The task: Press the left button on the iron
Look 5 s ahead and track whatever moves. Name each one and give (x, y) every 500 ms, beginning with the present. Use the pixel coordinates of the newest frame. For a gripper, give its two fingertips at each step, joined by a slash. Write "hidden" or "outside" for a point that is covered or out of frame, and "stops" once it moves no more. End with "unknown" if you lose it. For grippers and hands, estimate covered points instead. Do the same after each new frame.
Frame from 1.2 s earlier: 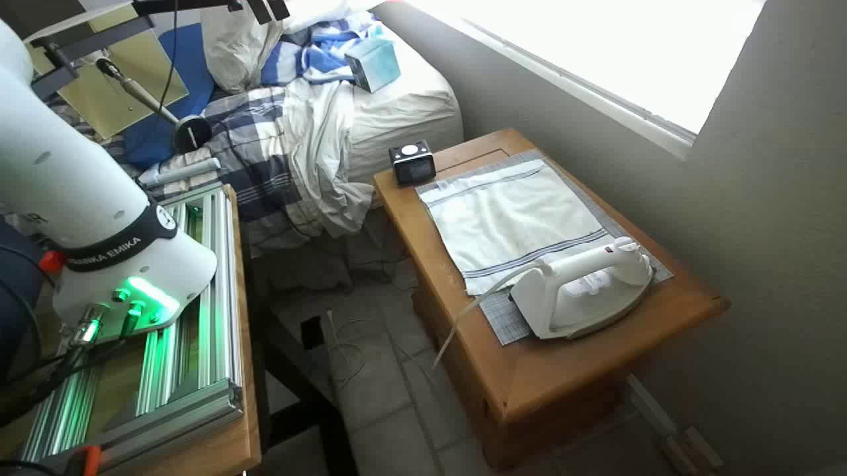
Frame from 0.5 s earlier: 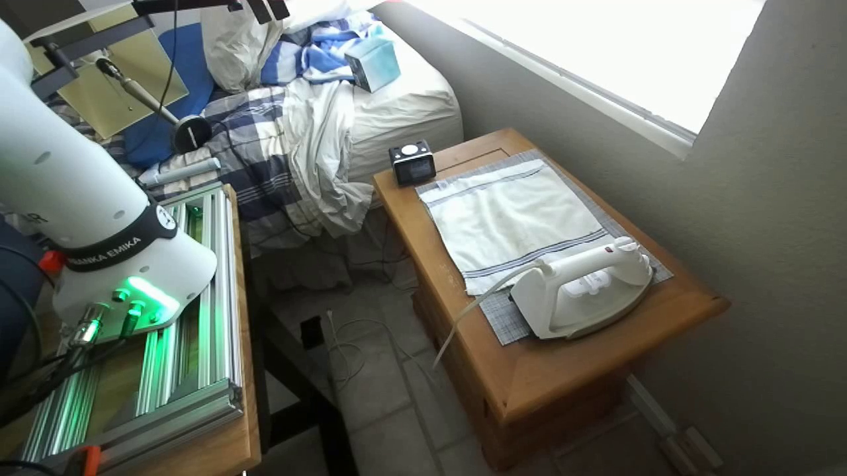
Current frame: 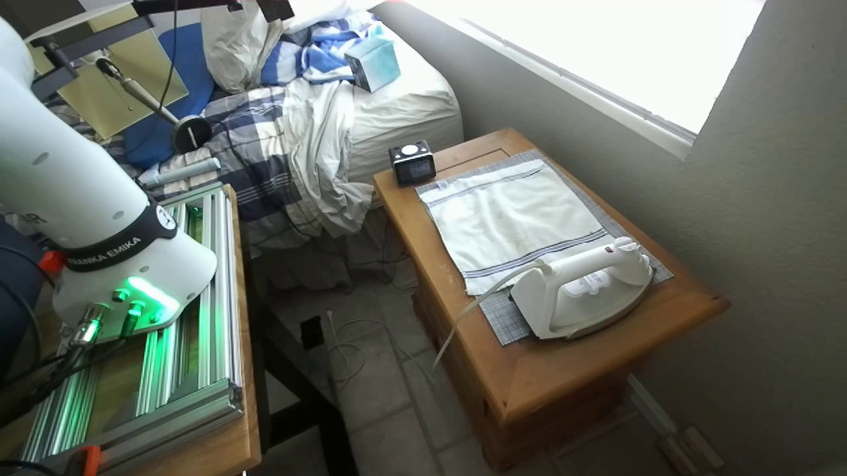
gripper: (290, 18)/(277, 19) (354, 36)/(352, 21) (427, 71)/(441, 37) (479, 95)/(515, 56) (502, 104)/(550, 66) (505, 106)/(553, 68) (560, 143)/(603, 117) (596, 172)/(608, 168) (618, 202)/(618, 202) (618, 210)/(618, 210) (613, 215)/(614, 214)

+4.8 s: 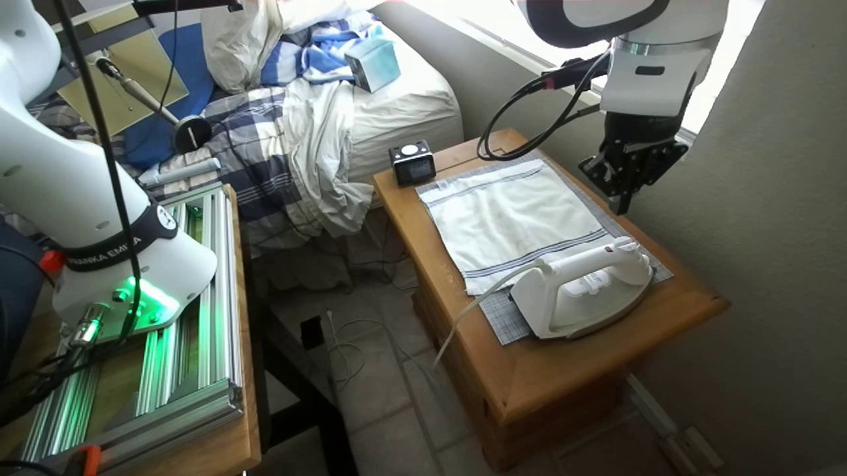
gripper: (617, 211)/(617, 210) (606, 225)/(606, 225) (608, 232)/(609, 232) (619, 233)/(619, 233) (617, 236)/(618, 236) (617, 238)/(618, 238) (616, 241)/(617, 241) (616, 238)/(617, 238) (622, 198)/(629, 195) (575, 185)/(600, 166) (522, 186)/(540, 156)

